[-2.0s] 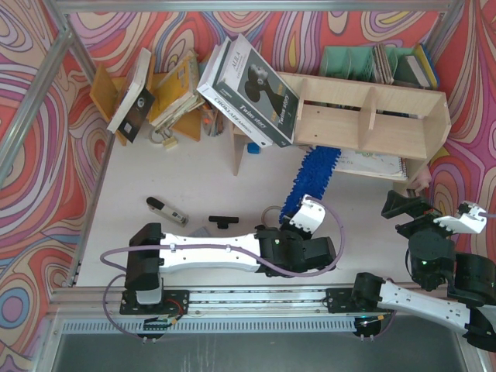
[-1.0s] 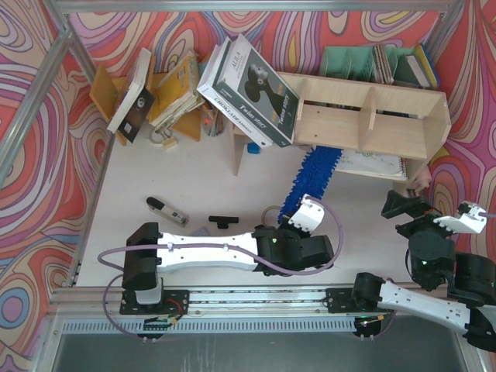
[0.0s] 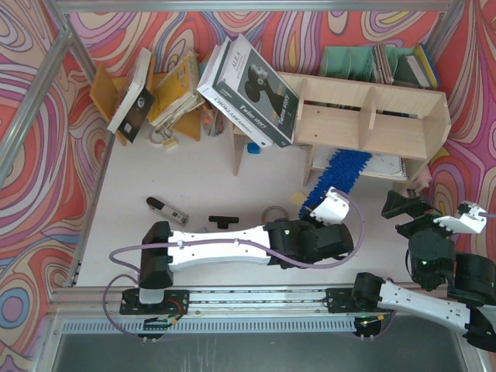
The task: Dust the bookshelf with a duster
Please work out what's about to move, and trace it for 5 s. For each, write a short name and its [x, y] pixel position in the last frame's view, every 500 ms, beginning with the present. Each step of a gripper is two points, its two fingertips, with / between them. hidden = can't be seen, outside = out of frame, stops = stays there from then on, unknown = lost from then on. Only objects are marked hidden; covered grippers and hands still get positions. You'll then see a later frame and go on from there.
blue fluffy duster: [330, 184] [363, 190] [360, 194] [356, 201] [353, 207] [342, 199] [325, 194] [307, 190] [341, 199] [334, 194] [326, 187]
robot's left gripper: [306, 224]/[313, 229] [334, 229]/[340, 235] [325, 236]/[330, 242] [319, 236]/[325, 243] [316, 245]/[321, 252] [309, 233]/[315, 240] [295, 233]/[301, 238] [282, 232]/[288, 236] [308, 238]/[314, 244] [294, 233]/[300, 237] [297, 231]/[304, 235]

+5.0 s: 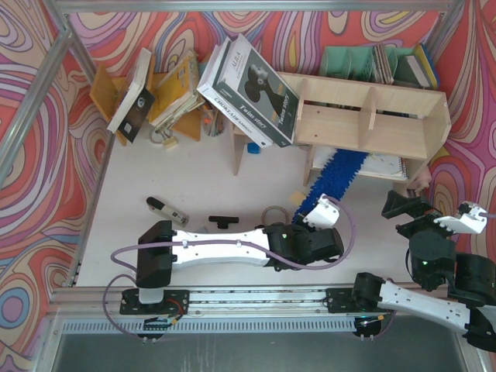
blue fluffy duster: [325, 187] [317, 184] [317, 184] [327, 188] [335, 193] [343, 194] [348, 196] [327, 197] [309, 196] [319, 209] [330, 223]
robot's left gripper: [298, 231]/[305, 236] [296, 233]/[302, 238] [290, 225]/[297, 229] [310, 236]/[316, 241] [294, 233]/[301, 237] [292, 223]/[299, 227] [317, 236]/[323, 242] [287, 232]/[293, 237] [284, 235]/[291, 239] [308, 245]/[314, 251] [307, 251]/[312, 257]

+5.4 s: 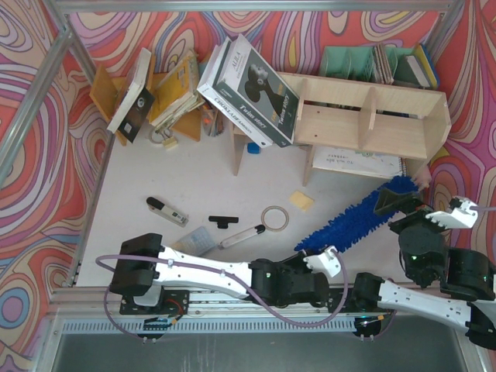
blue fluffy duster: [339, 234] [324, 234] [311, 227] [296, 216] [294, 215] [292, 211] [292, 213] [295, 221] stops
robot's left gripper: [297, 258]/[302, 265] [282, 260]/[287, 267] [275, 254]/[280, 260] [263, 249]/[269, 253] [265, 254]/[271, 258] [263, 247]/[270, 251] [269, 250]/[275, 254] [273, 258]/[279, 263] [272, 262]/[278, 266] [270, 269]/[276, 273] [270, 261]/[276, 266]
robot's right gripper: [385, 189]/[410, 205] [372, 193]/[398, 208] [368, 195]/[393, 210] [368, 195]/[392, 210] [367, 195]/[392, 211] [366, 196]/[391, 211] [366, 196]/[390, 211] [368, 196]/[391, 212] [371, 197]/[393, 213] stops

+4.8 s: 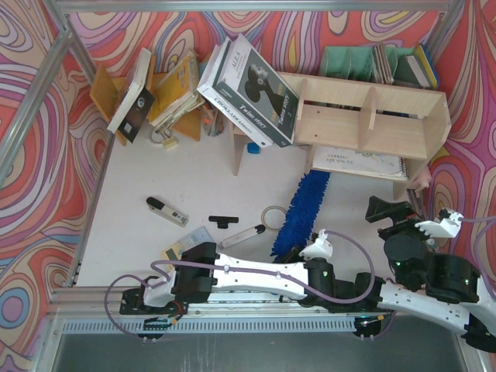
blue fluffy duster: [296, 222] [294, 221] [314, 219] [315, 219] [299, 215] [333, 219] [321, 219] [336, 220] [342, 224] [339, 227] [338, 226]
robot's left gripper: [273, 263]/[279, 268] [270, 260]/[276, 264] [287, 254]/[293, 259] [289, 253]/[294, 259] [268, 247]/[274, 252] [307, 247]/[312, 253] [283, 247]/[288, 252] [300, 245]/[305, 250] [309, 250]/[313, 256] [304, 255]/[308, 262] [305, 248]/[310, 254]

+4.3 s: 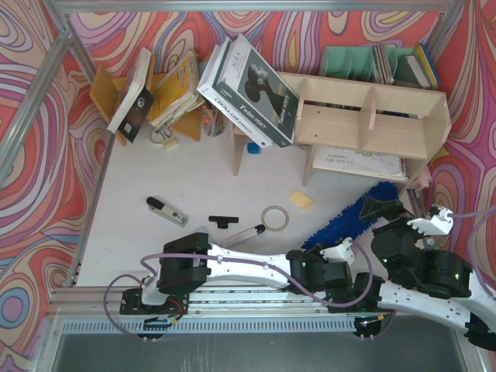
blue fluffy duster: [339, 228] [338, 227] [338, 226] [339, 218] [345, 212] [347, 206] [346, 208] [325, 211] [295, 214] [292, 232] [283, 236]
robot's left gripper: [304, 255]/[308, 262] [305, 248]/[310, 255] [303, 256]/[307, 263] [306, 244]/[310, 250] [314, 239]/[318, 245] [312, 237]/[316, 243] [313, 236]/[317, 241] [295, 241]/[300, 246] [262, 245]/[268, 249] [256, 255]/[262, 261] [254, 272]/[260, 279]

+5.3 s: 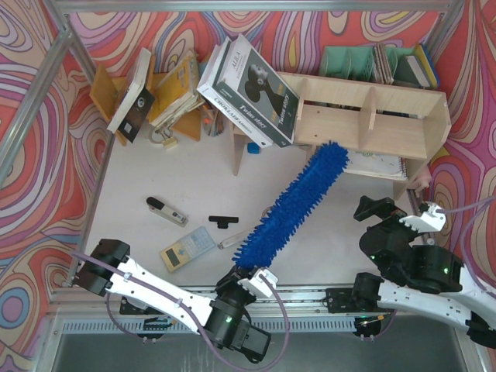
blue fluffy duster: [274, 232] [263, 221] [263, 228] [262, 238] [252, 233] [242, 206] [246, 184] [240, 171] [232, 176] [239, 181] [245, 184]
robot's left gripper: [237, 266]/[244, 272] [229, 258]/[235, 263] [232, 269]/[239, 274] [230, 277]/[236, 282] [223, 279]/[229, 284] [219, 253]/[227, 257] [226, 228]/[234, 231] [227, 214]/[234, 217] [214, 218]/[222, 220] [215, 235]/[223, 237] [222, 232]/[229, 235]
robot's right gripper: [365, 198]/[390, 213] [365, 197]/[389, 212] [365, 197]/[389, 212] [365, 197]/[389, 212] [365, 197]/[389, 212] [365, 197]/[389, 212] [375, 191]/[400, 207] [383, 191]/[408, 207] stops

